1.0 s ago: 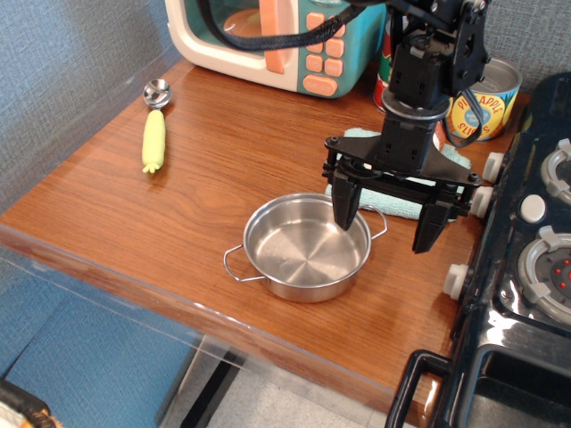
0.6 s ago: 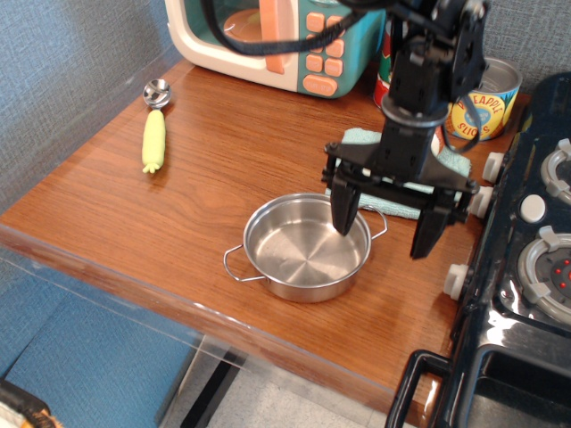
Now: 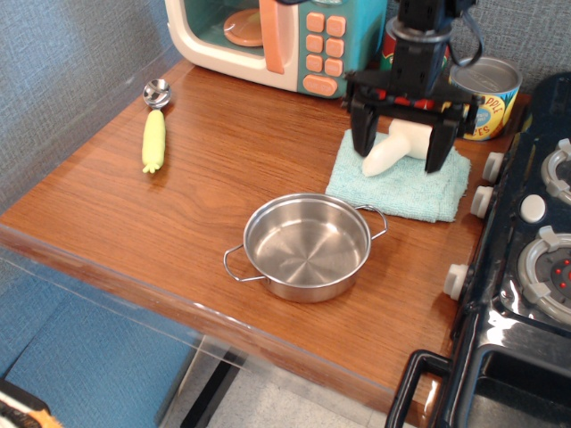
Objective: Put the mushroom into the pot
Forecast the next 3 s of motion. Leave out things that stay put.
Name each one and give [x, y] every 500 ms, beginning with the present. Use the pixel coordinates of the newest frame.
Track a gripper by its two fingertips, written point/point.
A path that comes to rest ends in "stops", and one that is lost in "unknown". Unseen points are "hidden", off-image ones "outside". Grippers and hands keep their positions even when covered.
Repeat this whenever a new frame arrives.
plush mushroom with brown cap: [410, 141] [410, 141] [401, 136] [385, 147] [349, 206] [320, 233] [292, 241]
black robot gripper: [363, 156]/[431, 172] [354, 153]/[413, 171] [363, 159]/[393, 169] [348, 170]/[376, 181] [309, 232]/[340, 244] [289, 244]/[341, 261] [290, 217]/[364, 238]

